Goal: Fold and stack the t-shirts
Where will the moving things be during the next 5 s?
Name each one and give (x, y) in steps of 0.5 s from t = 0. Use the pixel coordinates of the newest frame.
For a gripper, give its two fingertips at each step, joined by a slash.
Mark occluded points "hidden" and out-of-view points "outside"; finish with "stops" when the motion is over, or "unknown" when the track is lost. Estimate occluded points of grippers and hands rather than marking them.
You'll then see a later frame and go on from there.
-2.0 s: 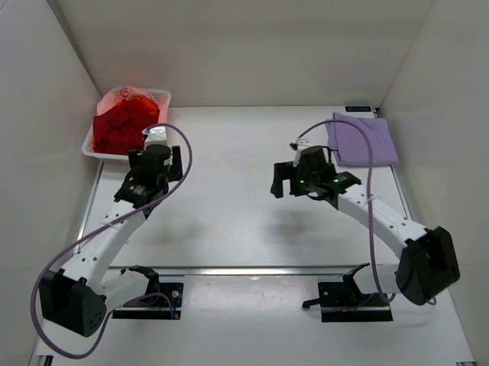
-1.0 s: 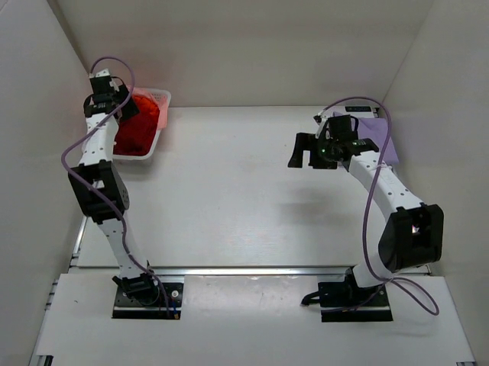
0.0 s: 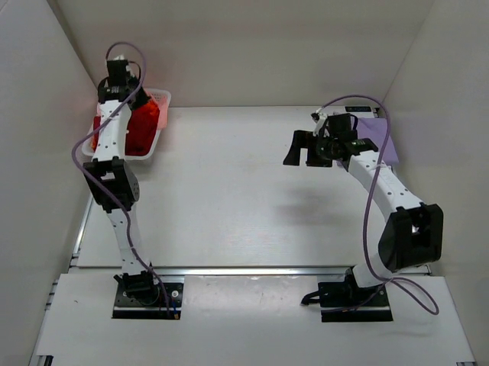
dark red t-shirt: (122, 130) (122, 130) (122, 130) (122, 130) (136, 124) (186, 134) (227, 197) (228, 206) stops
robot's left gripper: (147, 101)/(147, 101) (122, 87)/(136, 79) (128, 133)/(142, 123) (130, 150)/(145, 138) (141, 132)/(141, 132) (171, 53)/(171, 53) (190, 196)/(201, 187) (192, 195)/(205, 190) (213, 182)/(229, 176) (220, 186)/(220, 186) (211, 178)/(211, 178)
robot's right gripper: (284, 162)/(307, 164) (286, 168)/(310, 168) (292, 178)/(314, 180) (292, 178)/(315, 181) (291, 178)/(314, 181) (291, 177)/(315, 178) (292, 186)/(316, 186) (291, 193)/(306, 192) (297, 188)/(315, 189) (290, 187)/(307, 187) (281, 183)/(298, 182)

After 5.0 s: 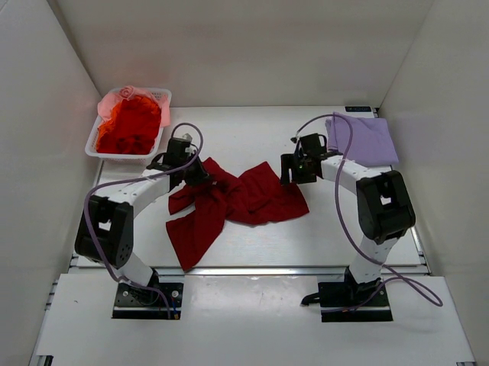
dark red t-shirt: (228, 206) (228, 206) (227, 203) (240, 142) (241, 167) (247, 184) (248, 150) (247, 182) (253, 174) (244, 106) (244, 157)
robot's left gripper: (211, 178)/(211, 178) (201, 180)/(201, 180) (187, 158)/(187, 158) (142, 110)/(142, 110) (112, 105)/(112, 105) (164, 133)/(164, 133) (161, 105)/(161, 105) (158, 137)/(158, 137) (178, 126)/(178, 126) (165, 65)/(165, 65) (171, 210)/(189, 201)
robot's right gripper: (281, 183)/(298, 182) (261, 165)/(276, 162) (264, 163)/(265, 162) (356, 107)/(358, 107) (374, 117)/(376, 117) (340, 126)/(341, 126) (350, 98)/(352, 98) (349, 147)/(351, 147) (323, 125)/(324, 125) (334, 78)/(336, 78) (310, 211)/(327, 214)

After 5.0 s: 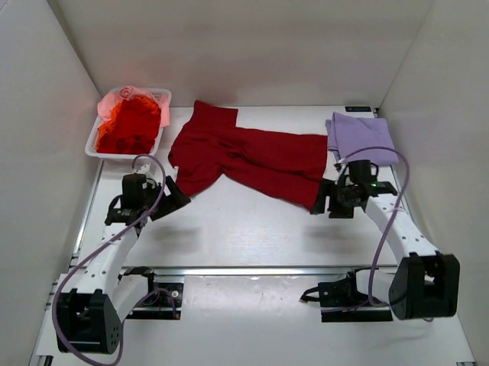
robot's left gripper: (171, 208)/(188, 199) (176, 161)/(180, 159) (178, 162)/(185, 159) (172, 161)/(182, 156) (172, 154)/(181, 149) (172, 152)/(183, 147) (172, 156)/(183, 151) (180, 154)/(180, 154) (181, 131)/(181, 131) (183, 143)/(183, 143) (183, 144)/(183, 144)
robot's right gripper: (312, 211)/(329, 215) (316, 193)/(332, 198) (313, 186)/(328, 191) (311, 186)/(326, 191) (310, 186)/(325, 191) (310, 187)/(324, 191) (310, 186)/(324, 191) (311, 182)/(326, 187) (318, 182)/(330, 186) (320, 190)/(327, 192) (321, 188)/(325, 189)

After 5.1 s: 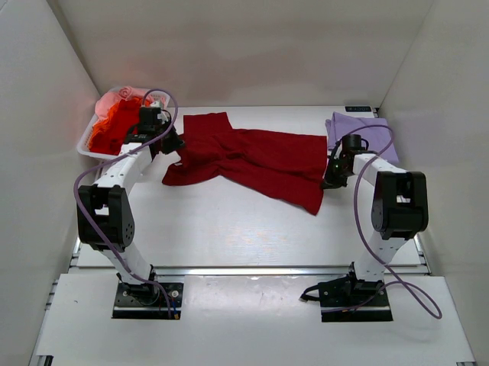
dark red t-shirt: (248, 158) (248, 162) (249, 168) stops
robot's left gripper: (184, 144)/(184, 144) (178, 137)/(178, 137) (180, 158)/(180, 158) (177, 180)/(181, 178) (167, 183)/(175, 180) (169, 183)/(176, 181) (177, 179)/(177, 179) (179, 150)/(179, 150) (173, 166)/(180, 162) (173, 177)/(179, 174) (176, 179)/(178, 178)
robot's right gripper: (322, 186)/(323, 187) (329, 161)/(331, 161) (338, 176)/(340, 177) (336, 189)/(338, 189) (334, 188)/(335, 189) (332, 189)/(333, 189) (330, 190)/(332, 190) (328, 190)/(330, 190) (330, 188)/(331, 189) (329, 191)/(331, 191) (328, 192)/(330, 193)

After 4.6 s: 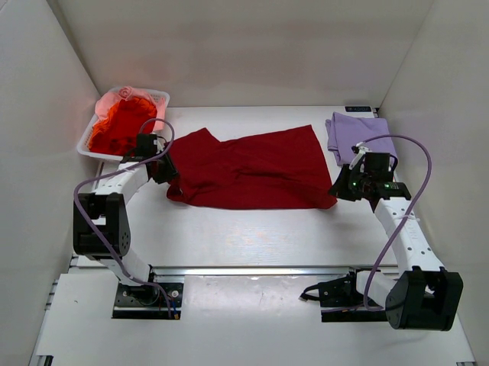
dark red t-shirt: (251, 170) (251, 170) (251, 170) (251, 170) (251, 170) (251, 170) (251, 170) (250, 167) (247, 161) (250, 149) (273, 125)
robot's left gripper: (172, 178)/(179, 175) (177, 178)/(177, 178) (175, 167)/(175, 167) (173, 153)/(173, 153) (171, 177)/(177, 174) (174, 176)/(180, 173) (179, 175)/(179, 175) (175, 137)/(175, 137) (140, 72)/(140, 72) (177, 102)/(177, 102) (157, 54)/(157, 54)
robot's right gripper: (329, 192)/(330, 192) (328, 193)/(329, 193) (327, 193)/(329, 193) (327, 193)/(329, 193) (327, 193)/(328, 193) (327, 193)/(328, 193) (327, 193)/(328, 193) (333, 180)/(334, 180) (373, 132)/(375, 132) (339, 122)/(340, 122) (373, 56)/(375, 56)

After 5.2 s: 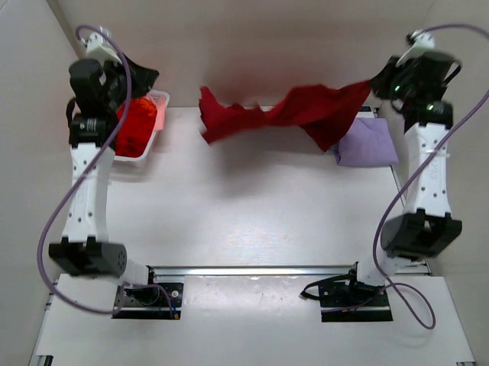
dark red t-shirt: (290, 113) (277, 150) (278, 155) (278, 155) (274, 157) (247, 154) (239, 183) (242, 139) (221, 104) (261, 136) (251, 162)
robot's left gripper: (156, 71)/(156, 71) (204, 134)/(205, 134) (220, 188)/(234, 186) (238, 186)/(253, 186) (241, 196)/(241, 196) (166, 110)/(166, 110) (183, 113)/(183, 113) (178, 82)/(178, 82) (151, 61)/(151, 61) (131, 44)/(131, 44) (175, 90)/(175, 90)
robot's right gripper: (370, 81)/(372, 81) (352, 151)/(354, 151) (340, 178)/(342, 178) (339, 179)/(341, 179) (339, 178)/(341, 178) (372, 153)/(374, 153) (351, 133)/(353, 133) (338, 70)/(339, 70) (356, 107)/(358, 107) (414, 67)/(417, 66) (338, 103)/(340, 103)

